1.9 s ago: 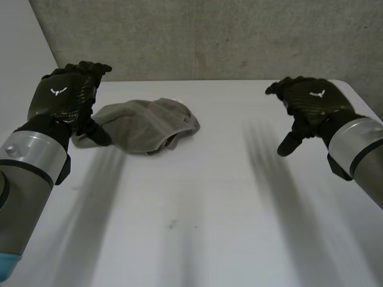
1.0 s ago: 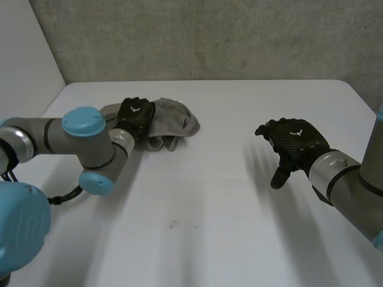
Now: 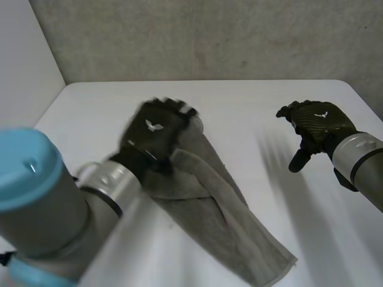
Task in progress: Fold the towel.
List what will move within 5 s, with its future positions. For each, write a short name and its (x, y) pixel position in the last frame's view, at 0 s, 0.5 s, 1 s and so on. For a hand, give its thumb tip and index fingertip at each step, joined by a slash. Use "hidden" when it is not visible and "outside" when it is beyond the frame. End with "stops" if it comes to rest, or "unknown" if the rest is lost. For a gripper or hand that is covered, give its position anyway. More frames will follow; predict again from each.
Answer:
gray towel: (199, 190) (199, 190) (203, 191) (213, 192) (224, 189) (214, 195) (209, 197) (207, 197) (210, 198) (212, 186) (198, 120)
left hand: (169, 171)/(195, 112) (118, 167)/(137, 117) (102, 165)/(118, 121) (138, 166)/(154, 122) (161, 161)/(174, 128) (141, 175)/(156, 144) (126, 190)/(143, 157) (118, 203)/(131, 168) (143, 207)/(156, 168) (154, 181)/(166, 147) (129, 103)/(137, 80)
right hand: (293, 169)/(278, 115) (214, 176)/(197, 126) (173, 171)/(154, 129) (189, 149)/(168, 120) (233, 130)/(214, 106) (253, 177)/(236, 160) (254, 190)/(237, 174) (254, 188)/(237, 173) (253, 189)/(237, 175) (256, 175)/(241, 160) (273, 108)/(262, 90)

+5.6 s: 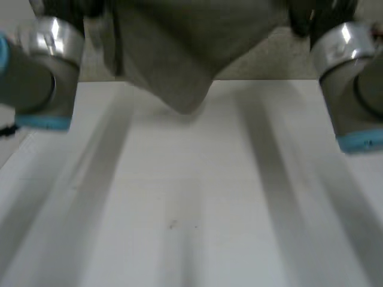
gray towel: (183, 42) (193, 110) (201, 156) (201, 157) (202, 141) (207, 145) (210, 178) (208, 170) (206, 162) (205, 157) (205, 157)
left hand: (99, 10)/(103, 0) (103, 111)/(113, 93) (105, 169)/(118, 147) (104, 166)/(117, 145) (96, 146)/(107, 123) (90, 133)/(102, 113) (99, 162)/(113, 145) (101, 171)/(116, 151) (104, 180)/(119, 158) (101, 186)/(116, 162) (89, 188)/(104, 164)
right hand: (293, 27)/(286, 5) (291, 135)/(276, 102) (290, 198)/(275, 162) (279, 197)/(270, 171) (300, 147)/(292, 133) (328, 113)/(316, 97) (311, 160)/(295, 146) (308, 175)/(293, 161) (306, 190)/(292, 175) (306, 199)/(293, 184) (310, 198)/(297, 182)

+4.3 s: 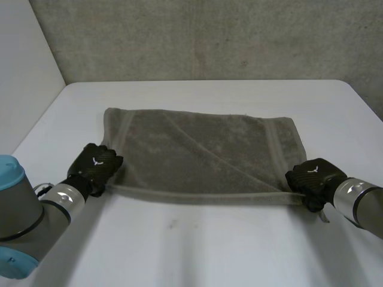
gray towel: (205, 157) (205, 157) (209, 192) (211, 175) (213, 167) (216, 170) (245, 175) (245, 175) (232, 174) stops
left hand: (105, 185)/(121, 161) (94, 187)/(109, 163) (70, 222)/(91, 197) (105, 162)/(117, 142) (125, 135)/(133, 110) (123, 161)/(135, 114) (122, 171)/(135, 114) (120, 169)/(133, 111) (121, 170)/(134, 112) (124, 174)/(138, 116) (125, 176)/(139, 117)
right hand: (304, 199)/(291, 184) (309, 198)/(295, 183) (338, 248)/(311, 227) (309, 181)/(292, 163) (300, 154)/(289, 136) (322, 189)/(310, 167) (362, 185)/(355, 161) (251, 182)/(240, 161) (208, 177)/(196, 150) (245, 171)/(239, 142) (242, 165)/(236, 149)

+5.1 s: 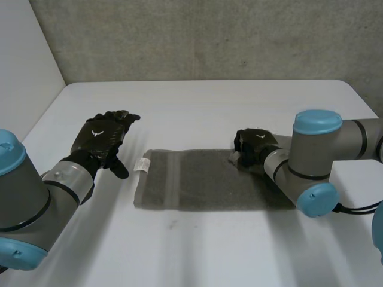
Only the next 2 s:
gray towel: (231, 174) (211, 175) (202, 175) (202, 176) (201, 179)
left hand: (125, 176)/(139, 117) (116, 165)/(128, 106) (129, 171)/(143, 113) (161, 189)/(183, 139) (150, 205)/(173, 150)
right hand: (242, 163)/(236, 149) (168, 155)/(159, 136) (194, 185)/(176, 141) (266, 193)/(253, 171) (249, 151)/(236, 124)

